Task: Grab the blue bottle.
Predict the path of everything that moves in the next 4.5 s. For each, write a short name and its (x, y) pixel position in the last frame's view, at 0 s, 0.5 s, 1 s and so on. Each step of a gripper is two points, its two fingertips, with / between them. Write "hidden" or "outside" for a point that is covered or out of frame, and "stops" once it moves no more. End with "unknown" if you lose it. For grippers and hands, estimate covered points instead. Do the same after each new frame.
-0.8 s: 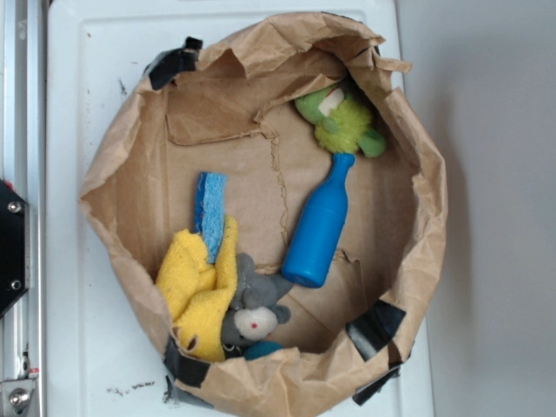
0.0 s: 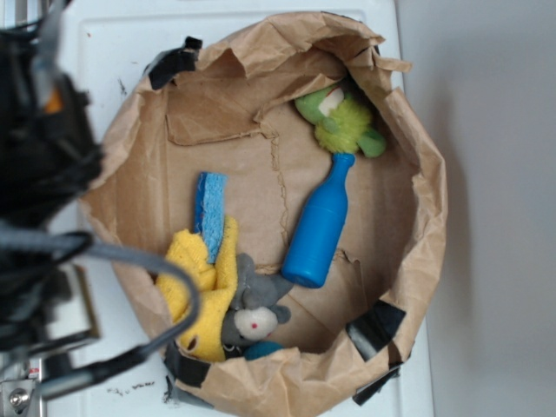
blue plastic bottle: (319, 226) (319, 226) (319, 226) (319, 226) (319, 226) (319, 226) (319, 226) (318, 223) (314, 231) (313, 190)
black robot gripper: outside (207, 195)/(282, 228) (294, 155)/(367, 184) (287, 164)/(355, 195) (282, 169)/(347, 202) (286, 193)/(344, 223) (294, 207)/(345, 239) (302, 208)/(338, 242) (297, 213)/(326, 248) (298, 167)/(321, 213)

